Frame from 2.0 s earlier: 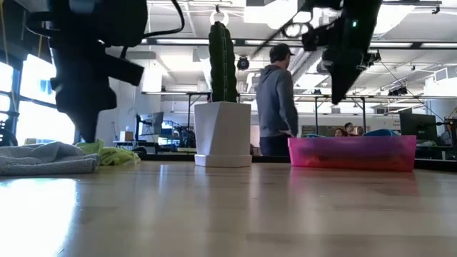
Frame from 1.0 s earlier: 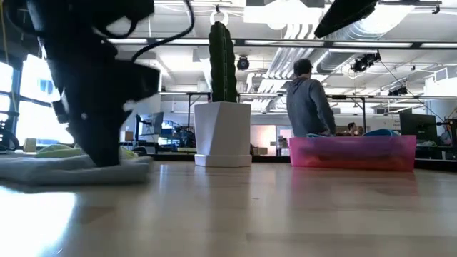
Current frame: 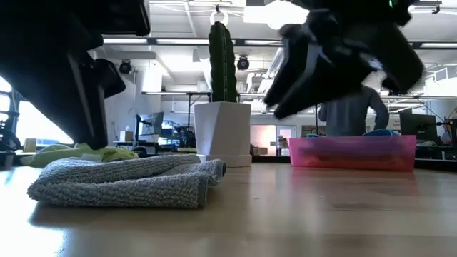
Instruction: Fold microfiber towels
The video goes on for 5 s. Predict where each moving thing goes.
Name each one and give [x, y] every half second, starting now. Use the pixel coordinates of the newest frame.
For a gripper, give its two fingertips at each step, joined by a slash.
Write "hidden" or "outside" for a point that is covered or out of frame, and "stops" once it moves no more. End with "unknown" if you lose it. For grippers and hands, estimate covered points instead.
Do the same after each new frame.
gray microfiber towel: [127, 181] [148, 174] [169, 167] [190, 159] [325, 82] [330, 106] [341, 114] [353, 123] [364, 132] [344, 135] [322, 131]
robot's left gripper: [99, 139]/[85, 133] [61, 140]/[38, 131] [62, 139]/[40, 130] [77, 130]/[57, 118] [225, 38]/[226, 21] outside outside [279, 13]/[289, 3] outside outside [262, 48]/[273, 45]
robot's right gripper: [276, 113]/[268, 103] [226, 168]/[214, 150] [201, 173]/[193, 157] [223, 122]/[223, 122] [304, 23]/[304, 23] [325, 15]/[325, 15] [302, 9]/[302, 9] [294, 8]/[294, 8] [430, 83]/[430, 83] [331, 82]/[331, 82] [286, 50]/[286, 50]

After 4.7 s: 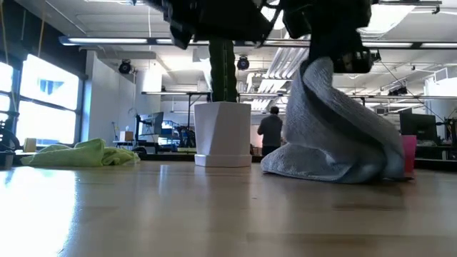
gray microfiber towel: [336, 136] [313, 128] [290, 117] [290, 112] [296, 109] [295, 104] [261, 91] [235, 83] [240, 100] [236, 103] [233, 142]
robot's left gripper: [263, 31]/[272, 22] [263, 33]/[274, 31] [253, 51]/[264, 51] [243, 85]/[253, 85] [238, 110]/[242, 110] [245, 50]/[245, 50] outside outside [142, 20]/[142, 20] outside [95, 137]/[95, 137]
robot's right gripper: [314, 73]/[314, 73] [279, 43]/[279, 43] [268, 17]/[268, 17] outside [329, 4]/[329, 4] [345, 5]/[345, 5] [337, 0]/[337, 0] [292, 8]/[292, 8] [347, 17]/[346, 17] outside [402, 110]/[402, 110]

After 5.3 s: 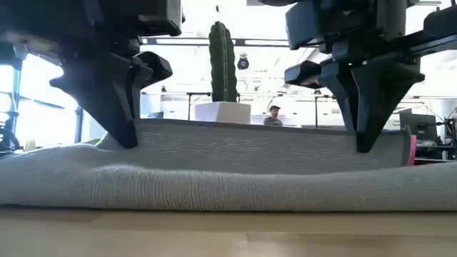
gray microfiber towel: [232, 171] [231, 174] [231, 177] [230, 179] [230, 180] [230, 181] [234, 188] [234, 188] [298, 188] [365, 185] [423, 165]
robot's left gripper: [126, 140]/[126, 140] [151, 144]/[151, 144] [143, 161]/[143, 161] [139, 158]/[134, 163] [131, 122]/[118, 131] [103, 165]/[79, 175] [118, 177]/[106, 178] [164, 150]/[160, 149] [168, 126]/[162, 124] [135, 124]/[126, 124] [141, 123]/[133, 123]
robot's right gripper: [368, 151]/[368, 151] [349, 151]/[349, 151] [378, 145]/[358, 142] [371, 135]/[352, 134] [377, 138]/[375, 145] [395, 165]/[405, 181] [362, 169]/[383, 185] [364, 184]/[372, 193] [360, 186]/[360, 186] [428, 176]/[428, 176] outside

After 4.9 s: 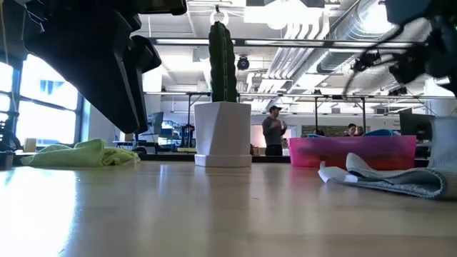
gray microfiber towel: [424, 170] [416, 149] [407, 145] [401, 155] [400, 170] [394, 171] [356, 175] [326, 175] [328, 169] [337, 163] [358, 186]
robot's left gripper: [138, 124]/[130, 123] [145, 122]/[138, 122] [153, 114]/[148, 115] [151, 109]/[144, 110] [159, 108]/[154, 109] [243, 81]/[246, 77] [209, 111]/[209, 109] [238, 108]/[236, 110] [257, 152]/[256, 154] [251, 190]/[252, 188] [302, 124]/[308, 122]
robot's right gripper: outside [423, 86]/[423, 86] [394, 122]/[394, 122] [369, 128]/[370, 128] [386, 104]/[385, 104] [415, 159]/[403, 154] [321, 189]/[314, 185] [327, 79]/[328, 97] [353, 145]/[366, 154] [321, 137]/[328, 132] [369, 112]/[375, 117]

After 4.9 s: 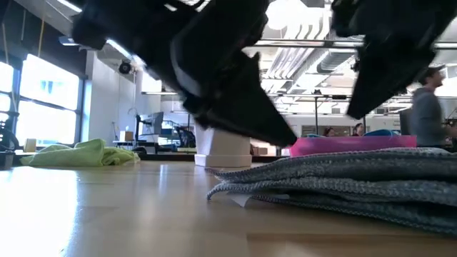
gray microfiber towel: [358, 186] [358, 186] [362, 187] [359, 189] [358, 188] [358, 190] [358, 190] [361, 189] [364, 187] [362, 169] [356, 142]
robot's left gripper: [288, 139]/[295, 137] [294, 145]/[297, 146] [244, 182]/[249, 183] [285, 136]/[291, 134] [217, 155]/[216, 155] [269, 109]/[273, 107] [261, 172]/[262, 175] [257, 187]/[261, 191] [263, 185]/[267, 188] [235, 138]/[236, 138] [216, 59]/[215, 55]
robot's right gripper: [347, 118]/[352, 119] [427, 137]/[440, 149] [379, 148]/[390, 147] [443, 130]/[445, 131] outside outside outside [402, 171]/[430, 210] [378, 193]/[390, 210] [374, 191]/[375, 191] [358, 123]/[358, 123]

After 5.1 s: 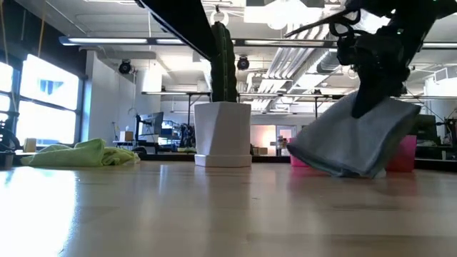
gray microfiber towel: [355, 136] [354, 127] [351, 120] [354, 130] [354, 137] stops
green microfiber towel: [81, 155] [81, 155] [81, 155] [81, 155] [81, 155] [81, 155] [81, 155] [93, 156] [126, 160] [156, 164] [156, 164]
robot's left gripper: [215, 53]/[215, 50] [213, 60]/[214, 59] [206, 63]/[207, 63] [203, 64]/[204, 65] [187, 76]/[188, 79] [125, 96]/[123, 101] [93, 131]/[94, 132] [101, 161]/[101, 161] [143, 162]/[143, 162] [198, 76]/[198, 76] [142, 145]/[142, 145]
robot's right gripper: [355, 118]/[355, 118] [351, 101]/[351, 101] [351, 109]/[351, 109] [354, 123]/[353, 121] [348, 104]/[351, 98] [298, 90]/[306, 93] [277, 58]/[283, 73] [296, 26]/[296, 48] [298, 25]/[298, 46] [296, 31]/[297, 50] [254, 77]/[261, 91]

